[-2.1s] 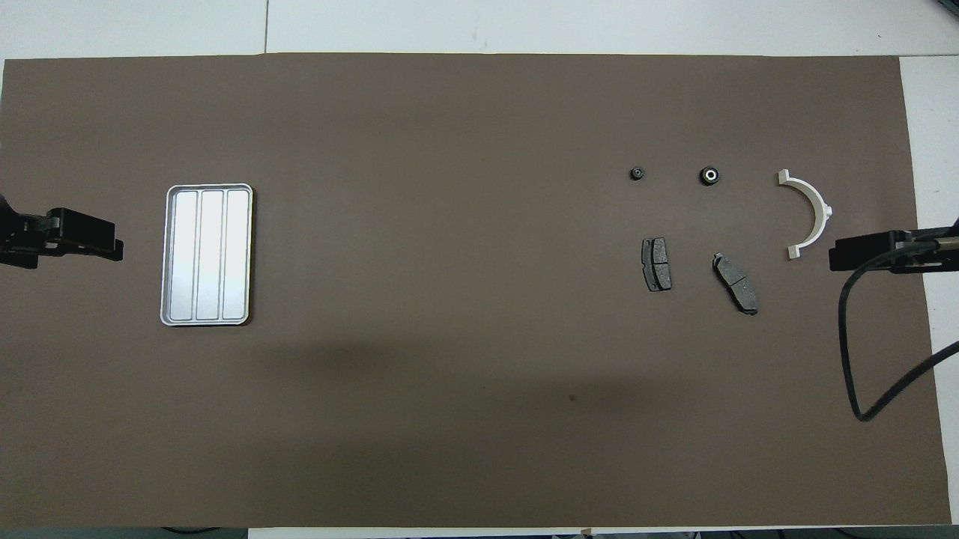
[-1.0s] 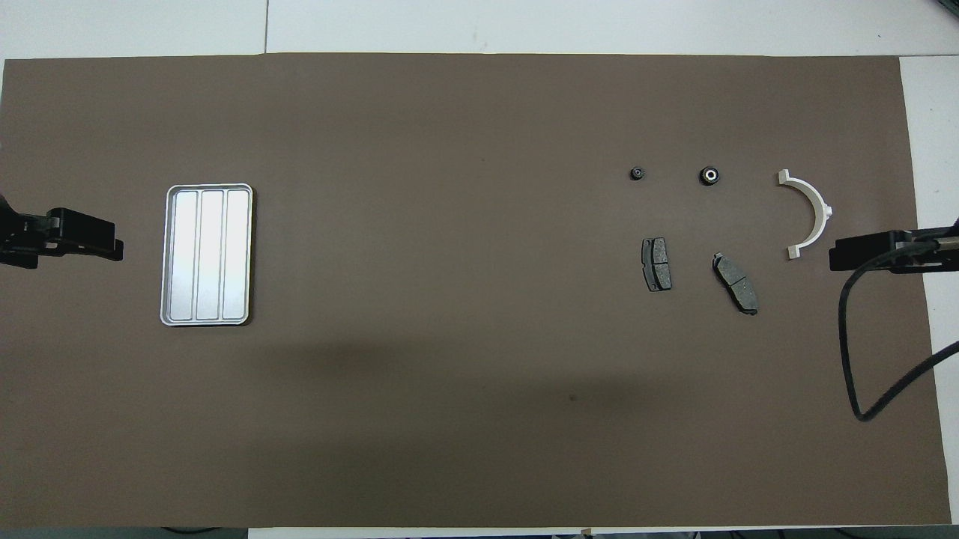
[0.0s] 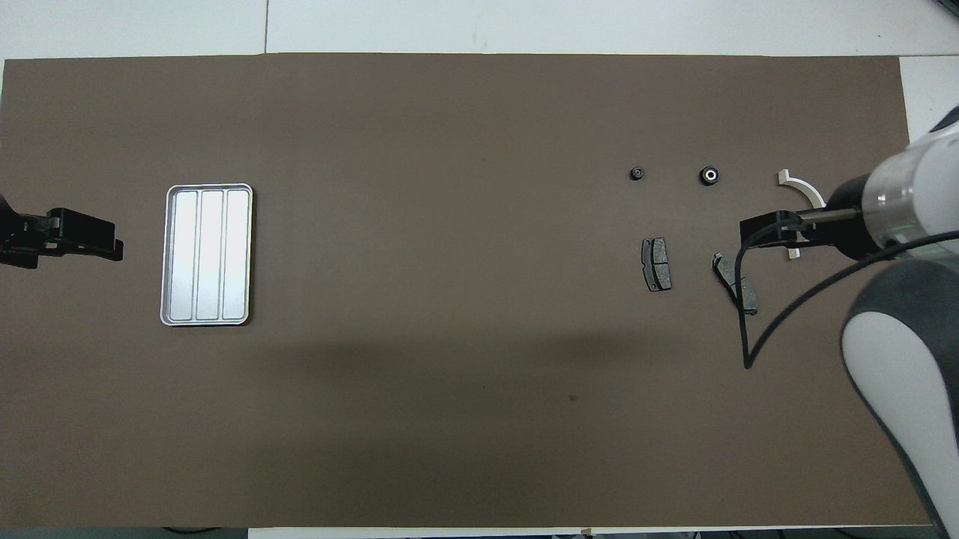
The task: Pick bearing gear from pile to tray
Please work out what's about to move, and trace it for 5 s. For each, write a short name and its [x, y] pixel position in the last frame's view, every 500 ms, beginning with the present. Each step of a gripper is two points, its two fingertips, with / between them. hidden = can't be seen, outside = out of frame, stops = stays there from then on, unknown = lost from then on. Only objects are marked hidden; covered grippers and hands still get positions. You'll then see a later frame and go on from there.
robot's right gripper: [823, 234]/[745, 237] [719, 207]/[659, 201] [685, 189]/[631, 186] [669, 179]/[619, 176] [668, 174]/[617, 172] [663, 177]/[619, 175] [648, 176]/[627, 175] [645, 176]/[632, 175] [651, 176]/[635, 176] [537, 234]/[519, 228] [445, 268]/[430, 261]

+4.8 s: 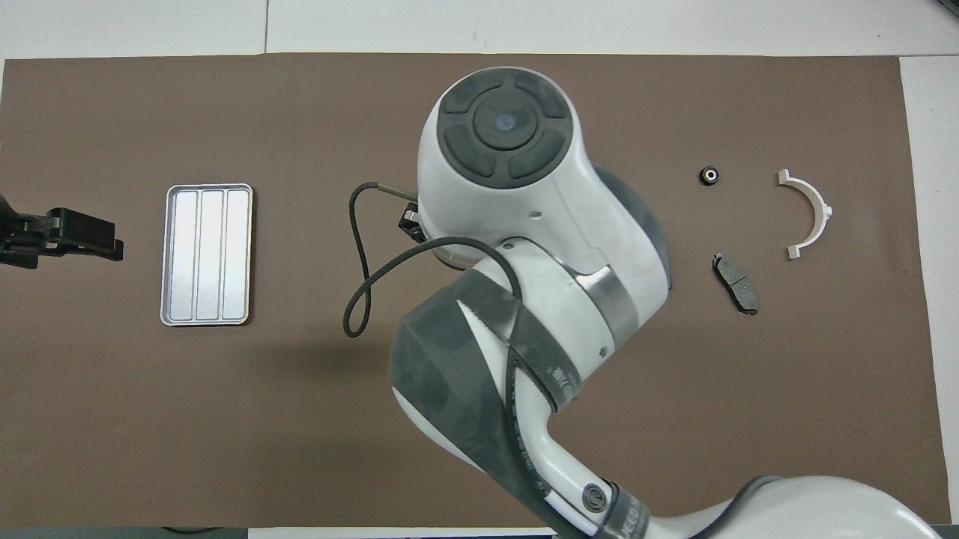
robot's left gripper: [113, 250]/[32, 258] [113, 250]/[32, 258] [113, 250]/[32, 258] [113, 250]/[32, 258] [113, 250]/[32, 258] [126, 248]/[45, 258] [253, 250]/[186, 276] [362, 261]/[313, 292] [408, 242]/[369, 277] [431, 246]/[395, 278] [427, 250]/[398, 277]
robot's right gripper: [468, 260]/[451, 253] [439, 271]/[426, 265] [422, 272]/[410, 266] [422, 271]/[409, 265] [456, 256]/[411, 233] [586, 179]/[520, 167] [762, 124]/[694, 135] [764, 143]/[705, 153] [749, 155]/[696, 164] [736, 163]/[685, 170] [735, 174]/[686, 182]

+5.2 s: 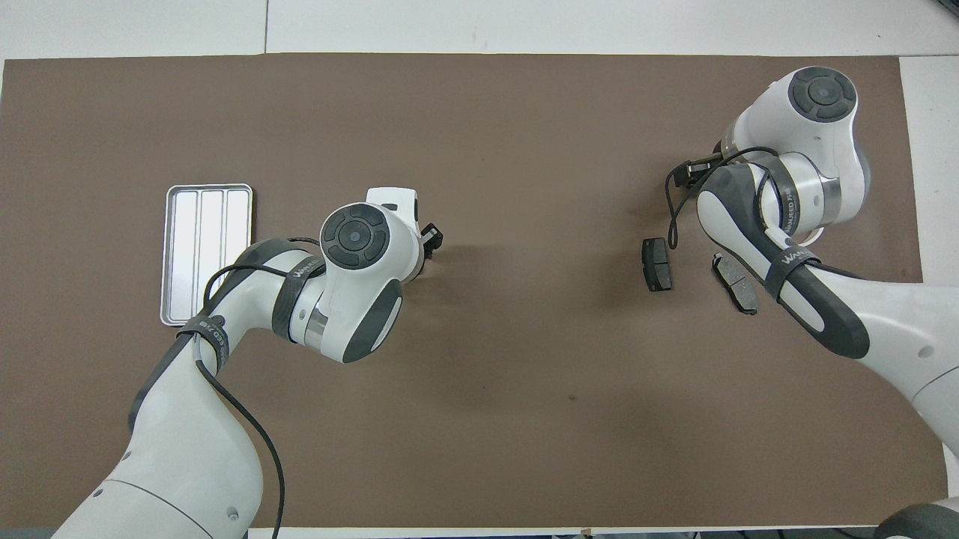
small black bearing gear: hidden hidden hidden [337, 229] [216, 228] [200, 240] [210, 264] [211, 278] [210, 287] [208, 289] hidden
robot's left gripper: [424, 252]/[401, 274] [416, 259]/[406, 268] [401, 273]/[391, 281] [320, 247]/[307, 253] [195, 236]/[181, 238] [199, 244]/[185, 246] [207, 266]/[193, 268] [209, 278]/[196, 280] [213, 282]/[199, 284] [226, 262]/[178, 270] [285, 231]/[249, 247]
robot's right gripper: [730, 175]/[688, 182] [726, 175]/[705, 178] [733, 176]/[713, 179] [757, 165]/[732, 170] [679, 210]/[651, 208] [527, 270]/[501, 259] [458, 288]/[437, 276] [444, 293]/[427, 282] [438, 290]/[421, 280] [451, 289]/[419, 270] [501, 236]/[451, 206]

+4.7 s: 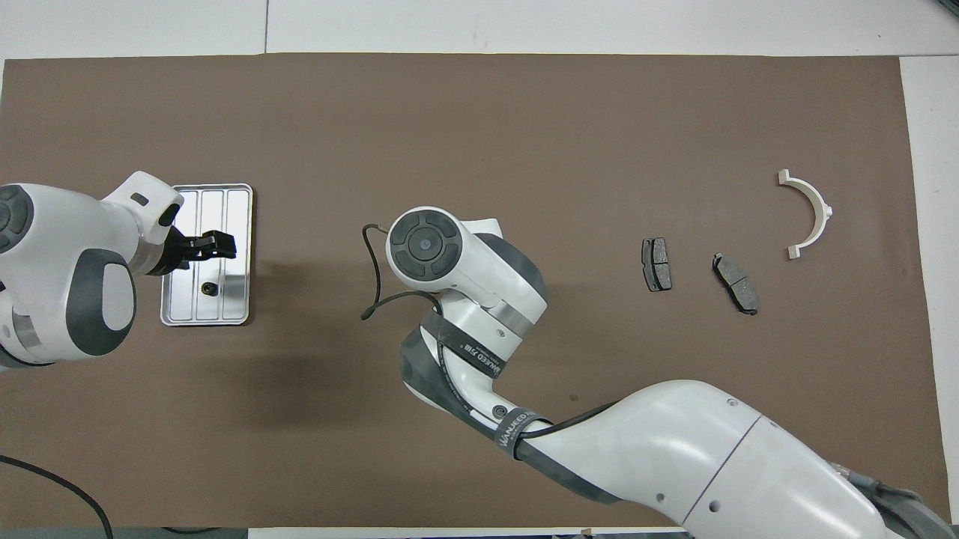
large black bearing gear: hidden [432, 283] [432, 283] [432, 283] hidden hidden [345, 220] [219, 204] [215, 213] [214, 225] [210, 231]
robot's left gripper: [230, 248]/[187, 259] [339, 232]/[303, 250] [431, 248]/[399, 269] [444, 260]/[413, 280] [448, 272]/[417, 290] [438, 275]/[422, 285] [321, 227]/[303, 236] [215, 208]/[195, 214] [214, 216]/[195, 221] [213, 227]/[195, 232] [214, 229]/[196, 235]
robot's right gripper: [465, 276]/[421, 248] [520, 223]/[467, 194] [590, 196]/[530, 175] [676, 172]/[610, 166] [797, 167]/[723, 174] [893, 201]/[808, 213] [928, 239]/[838, 250] [952, 239]/[863, 244] [938, 239]/[852, 244] [929, 238]/[844, 244] [928, 238]/[843, 244]

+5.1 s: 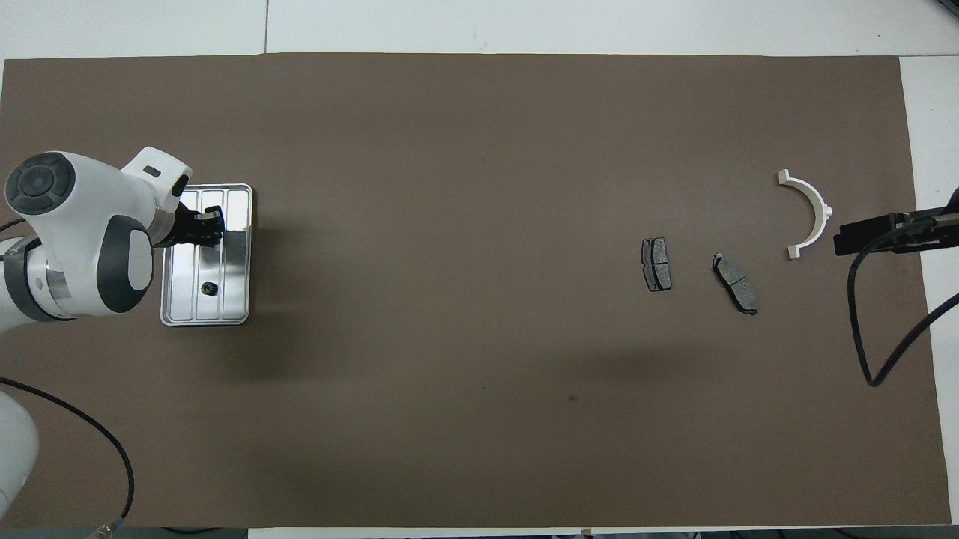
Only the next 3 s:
robot's left gripper: [214, 230]/[196, 235] [215, 230]/[196, 235] [225, 221]/[178, 234] [177, 218]/[115, 236] [128, 262]/[54, 283] [110, 271]/[34, 293] [94, 246]/[18, 270]

